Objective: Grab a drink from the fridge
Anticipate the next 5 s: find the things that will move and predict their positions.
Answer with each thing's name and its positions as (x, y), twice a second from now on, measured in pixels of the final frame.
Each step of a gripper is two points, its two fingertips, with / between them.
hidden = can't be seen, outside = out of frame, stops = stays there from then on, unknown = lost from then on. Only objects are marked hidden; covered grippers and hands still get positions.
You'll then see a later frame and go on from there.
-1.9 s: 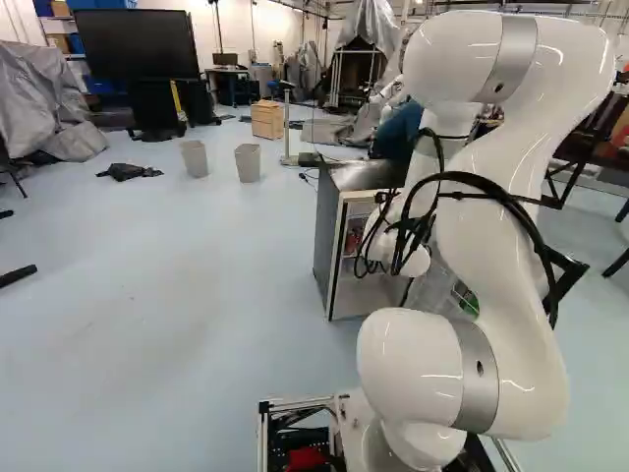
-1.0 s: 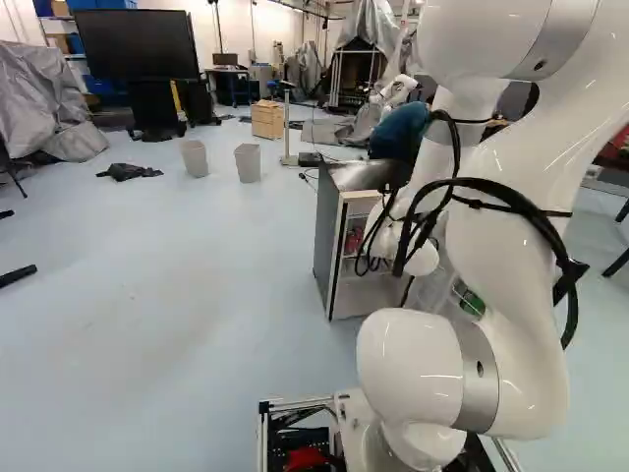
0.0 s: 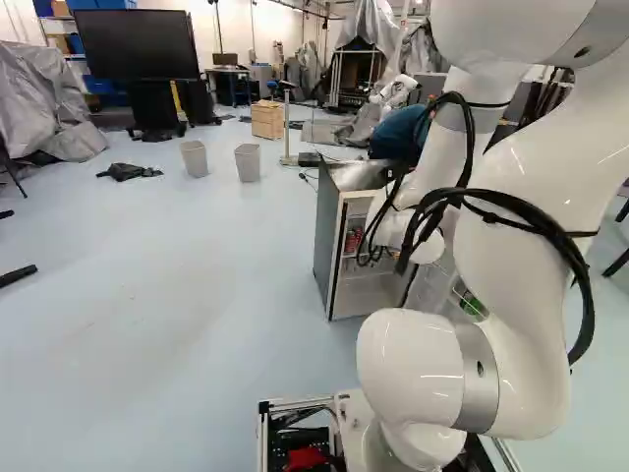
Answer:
robot gripper: (381, 223)/(397, 223) (381, 215)/(397, 215) (380, 205)/(396, 205) (379, 195)/(395, 195) (377, 187)/(393, 187) (374, 181)/(391, 181) (372, 177)/(388, 177) (370, 175)/(385, 175) stops

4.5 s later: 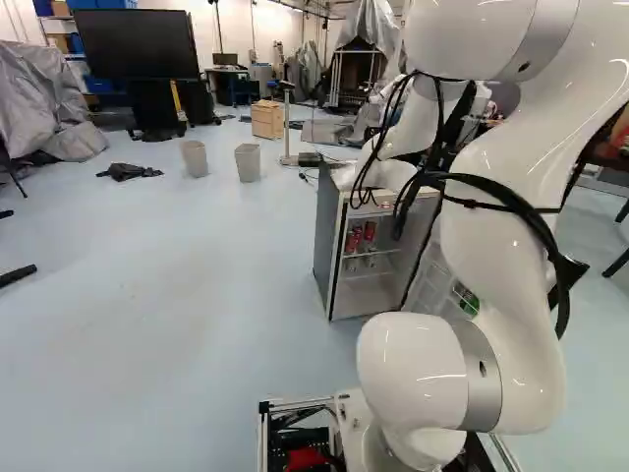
robot gripper: (367, 175)/(382, 175) (365, 175)/(385, 175) (364, 175)/(387, 175) (363, 175)/(389, 175) (371, 176)/(397, 176) (379, 177)/(405, 177) (391, 178)/(418, 178) (413, 178)/(439, 180) (437, 180)/(463, 183) (462, 184)/(487, 187) (486, 189)/(510, 194)

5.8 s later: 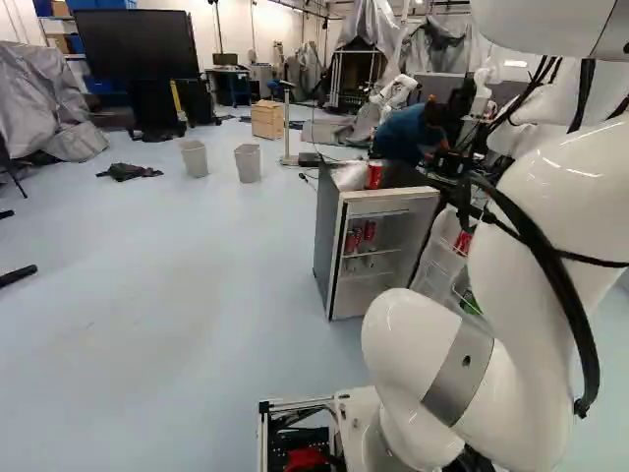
black mini fridge door: (480, 281) (480, 281) (480, 281) (480, 281) (480, 281) (480, 281) (472, 283) (460, 284) (446, 285) (432, 285) (419, 285)
robot gripper: (520, 201)/(541, 206) (537, 210)/(556, 217) (544, 219)/(563, 227) (550, 228)/(568, 236) (547, 235)/(565, 242) (539, 238)/(557, 246) (526, 238)/(547, 245) (511, 235)/(534, 242) (496, 233)/(520, 240) (484, 236)/(510, 242) (473, 241)/(500, 247)

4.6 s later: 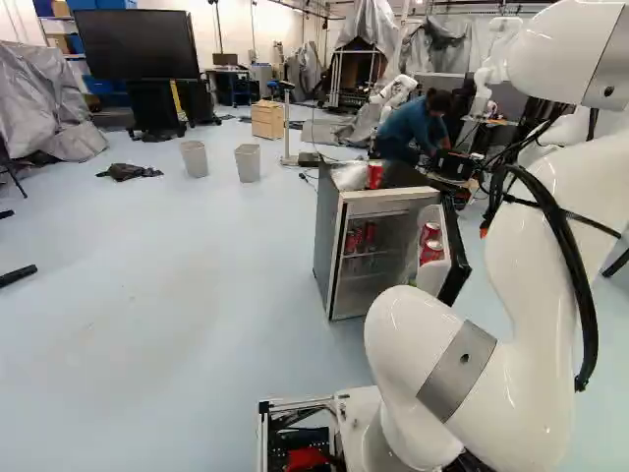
black mini fridge door: (429, 285) (417, 285) (406, 284) (401, 283) stops
robot gripper: (482, 237)/(508, 243) (471, 242)/(498, 248) (460, 247)/(488, 254) (448, 255)/(479, 262) (447, 271)/(478, 274) (457, 289)/(485, 284) (462, 300)/(488, 288) (454, 291)/(480, 278) (439, 271)/(464, 258) (431, 262)/(454, 248) (427, 258)/(450, 244)

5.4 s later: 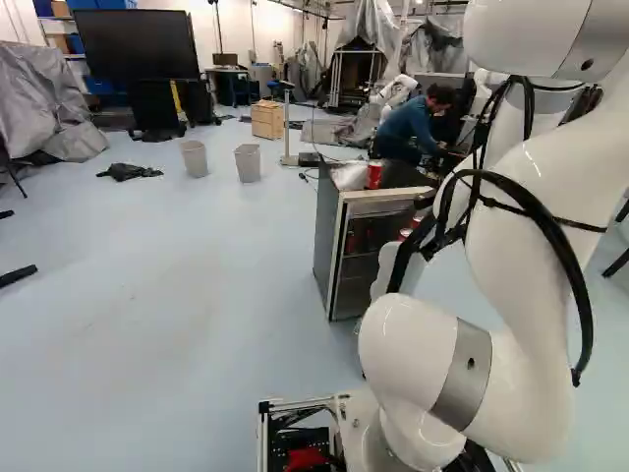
black mini fridge door: (397, 281) (395, 280) (392, 278) (390, 276) (388, 274) (387, 271) (386, 269) (385, 266) (383, 260) stops
robot gripper: (423, 256)/(445, 242) (416, 253)/(438, 238) (409, 250)/(431, 235) (403, 247)/(425, 232) (397, 243)/(420, 229) (393, 240)/(416, 226) (391, 238)/(414, 225) (388, 236)/(411, 223) (385, 233)/(408, 220) stops

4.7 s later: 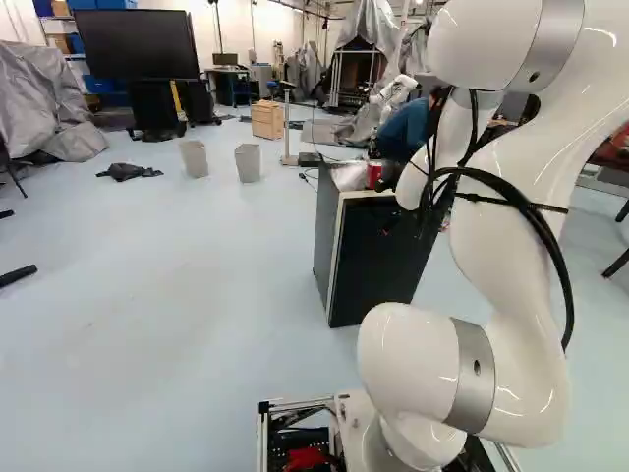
robot gripper: (382, 231)/(407, 219) (382, 234)/(408, 222) (374, 231)/(402, 222) (367, 225)/(396, 219) (365, 223)/(394, 218) (364, 222)/(393, 217) (364, 221)/(392, 216) (364, 222)/(393, 216) (367, 225)/(396, 220) (367, 221)/(397, 216) (366, 214)/(396, 211)

